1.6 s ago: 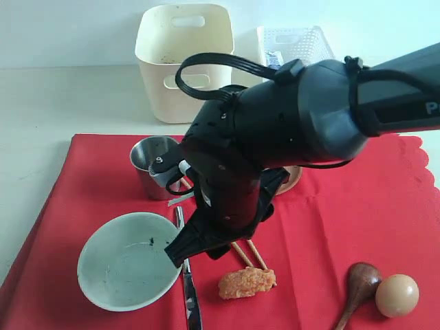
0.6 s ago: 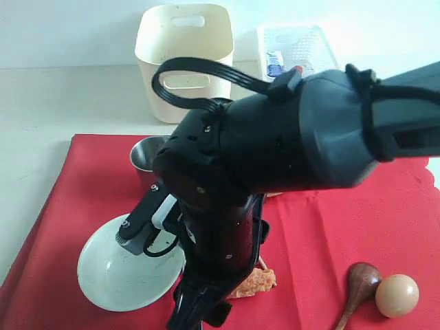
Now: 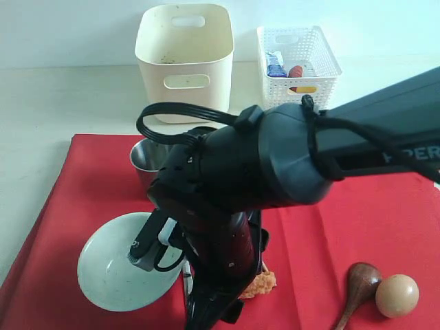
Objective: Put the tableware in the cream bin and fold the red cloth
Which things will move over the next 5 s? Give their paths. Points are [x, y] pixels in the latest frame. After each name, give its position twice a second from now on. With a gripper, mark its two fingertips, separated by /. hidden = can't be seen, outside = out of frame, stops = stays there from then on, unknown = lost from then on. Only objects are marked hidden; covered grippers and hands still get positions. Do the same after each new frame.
fried chicken piece: [248, 285] [253, 287] [257, 290] [260, 291] [261, 292] [265, 293] [269, 294] [268, 295] [267, 295] [266, 244] [287, 133]
black gripper: [194, 329]/[232, 319] [192, 315]/[232, 298] [190, 299]/[232, 277] [193, 305]/[241, 279] [200, 326]/[253, 302] [201, 326]/[253, 305] [203, 326]/[253, 308] [202, 328]/[249, 317] [201, 329]/[249, 317] [205, 284]/[254, 264] [237, 155]/[281, 145]

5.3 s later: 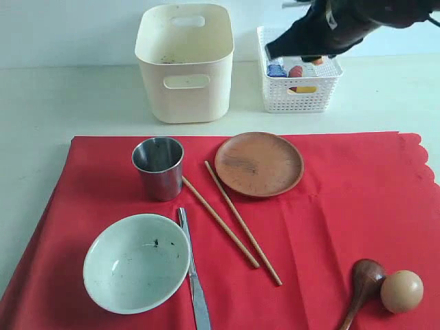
fried chicken piece: [311, 56] [307, 31] [299, 48] [302, 65] [304, 74] stops
brown egg: [401, 291] [401, 291] [401, 291] [401, 291] [401, 291] [401, 291] [401, 291] [401, 291] [401, 291] [409, 289] [413, 278]
black gripper: [269, 52]/[308, 59] [270, 22]/[301, 31] [267, 35]/[291, 48] [274, 14]/[292, 27] [278, 0]/[293, 13] outside [337, 118]/[400, 154] [351, 222]/[395, 259] [346, 238]/[375, 273] [356, 238]/[385, 278] [366, 227]/[402, 275]

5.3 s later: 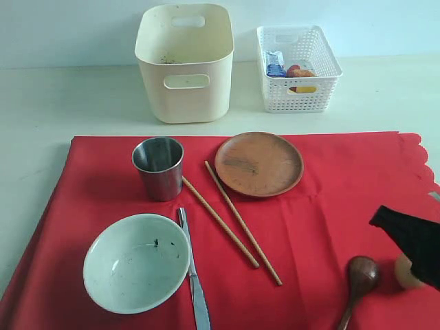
brown egg: [414, 270] [395, 258] [398, 263] [401, 260] hidden [322, 43] [321, 40] [316, 50] [299, 69] [289, 75] [289, 75]
black gripper: [373, 218]/[414, 272] [378, 187]/[410, 231] [352, 208]/[374, 242] [349, 217]/[370, 251] [352, 119]/[378, 151] [319, 29]/[341, 53] [293, 19]/[308, 39] [292, 21]/[306, 40] [285, 18]/[293, 36] [283, 22]/[288, 38] [292, 55]/[303, 65]

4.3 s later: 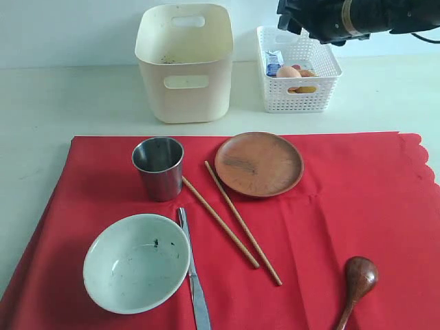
pale green bowl: [137, 264] [137, 264] [137, 264] [137, 264] [137, 264] [137, 264] [135, 266] [126, 274] [123, 276] [123, 276] [116, 239]
black gripper: [279, 7]/[282, 25] [288, 40]/[296, 52] [297, 72]/[310, 80] [302, 107]/[321, 111] [242, 172]/[273, 182] [167, 216]/[189, 226] [154, 202]/[179, 205] [144, 237]/[174, 234] [143, 251]/[169, 240] [152, 256]/[160, 227] [152, 220]/[153, 191]

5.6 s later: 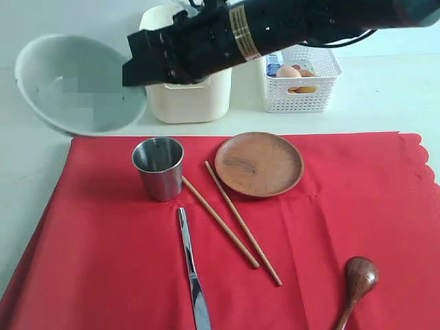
pale green bowl: [81, 85] [148, 16] [187, 27] [195, 80] [194, 82] [194, 82] hidden [194, 82] stops
black gripper: [126, 76]/[133, 45] [183, 14]/[190, 7] [217, 37]/[205, 7] [217, 41]/[206, 21] [173, 19]/[197, 25] [142, 60]/[165, 60] [153, 89]/[178, 90] [270, 84]/[296, 93] [286, 129]/[312, 137] [183, 151]/[197, 160] [198, 142]/[209, 153]

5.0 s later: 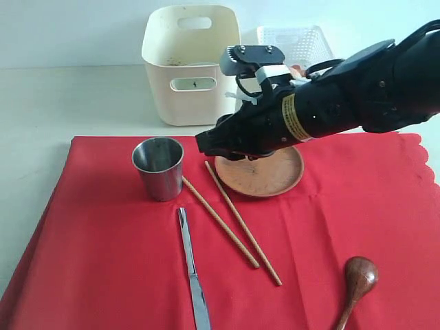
steel cup: [159, 168] [159, 168] [159, 168] [159, 168] [154, 149] [168, 85] [192, 21] [196, 45] [195, 73] stops
black gripper: [198, 142]/[209, 153] [167, 158]/[183, 153] [137, 138]/[158, 150] [136, 140]/[158, 153] [130, 126]/[152, 139] [147, 68]/[167, 80] [176, 8]/[191, 19] [181, 21]/[195, 35] [190, 17]/[216, 33] [212, 48]/[237, 67] [189, 147]/[215, 164]

